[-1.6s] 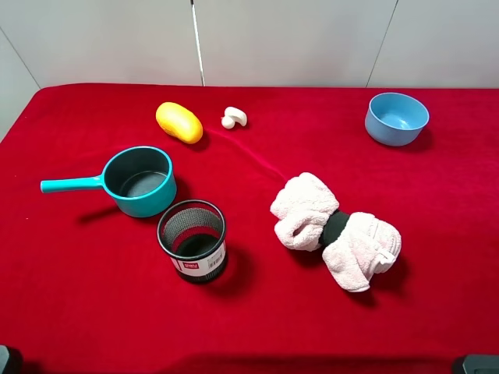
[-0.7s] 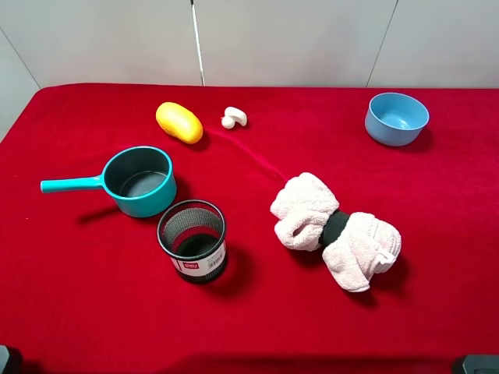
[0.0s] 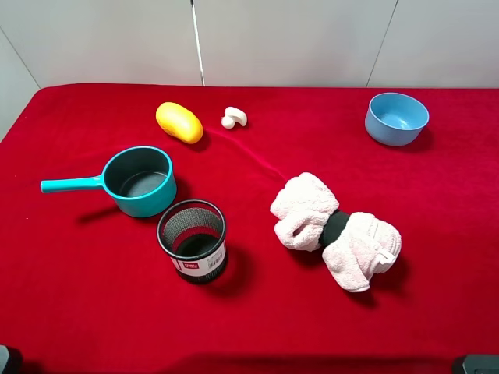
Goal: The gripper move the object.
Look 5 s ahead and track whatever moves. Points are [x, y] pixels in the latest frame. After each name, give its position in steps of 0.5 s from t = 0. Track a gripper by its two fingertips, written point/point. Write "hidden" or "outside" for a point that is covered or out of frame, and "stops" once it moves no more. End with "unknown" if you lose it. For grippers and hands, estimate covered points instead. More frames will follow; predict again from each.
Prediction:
black robot gripper: outside outside [36, 208]/[41, 200] [83, 204]/[88, 196] [141, 208]/[146, 203] [180, 232]/[183, 227] [202, 258]/[203, 252] [211, 265]/[211, 259] [208, 263]/[208, 258] [201, 263]/[201, 257] [201, 264]/[199, 256]

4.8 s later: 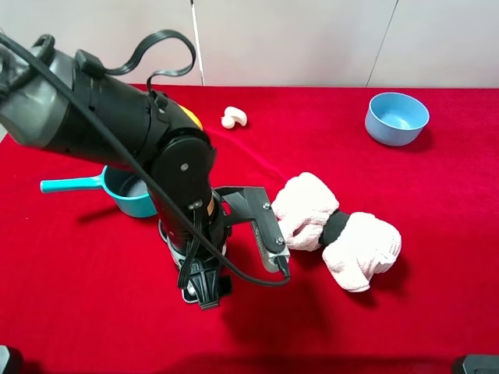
black mesh pen holder with white label: [193, 241] [194, 241] [195, 240] [196, 240] [192, 235] [190, 220] [195, 183] [209, 134] [234, 92] [266, 74] [283, 82]
black robot gripper: [200, 263]/[200, 257] [201, 265]/[199, 254] [202, 268]/[198, 250] [203, 270]/[196, 246] [200, 266]/[193, 240] [199, 254]/[189, 227] [207, 222]/[191, 197] [224, 177]/[202, 156] [250, 135]/[226, 117] [281, 112]/[257, 97] [295, 113]/[273, 100]

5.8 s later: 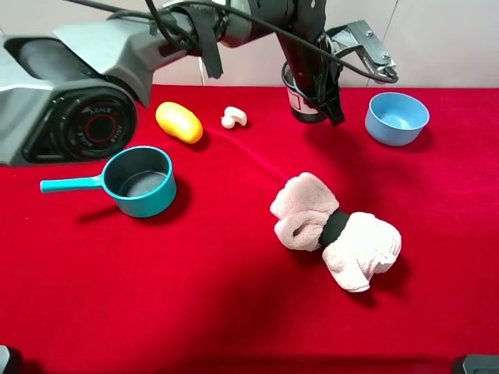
black mesh pen holder with white label: [307, 89] [314, 99] [318, 102] [319, 102] [323, 107] [330, 115] stops
black robot gripper: [319, 116]/[299, 104] [325, 124]/[307, 112] [328, 126]/[310, 114] [329, 126]/[311, 115] [328, 125]/[316, 117] [326, 124]/[324, 121] [336, 117]/[333, 114] [343, 109]/[341, 106] [345, 97]/[343, 95] [344, 84]/[341, 82] [349, 61]/[346, 60]

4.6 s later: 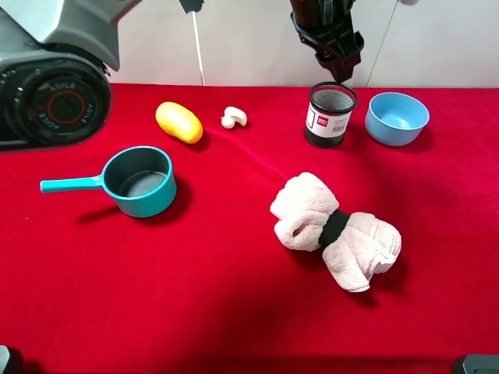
black robot gripper: [343, 80]/[340, 79] [351, 54]/[348, 53] [345, 37]/[342, 36] [288, 53]/[284, 53] [236, 67]/[233, 67] outside outside outside outside outside outside

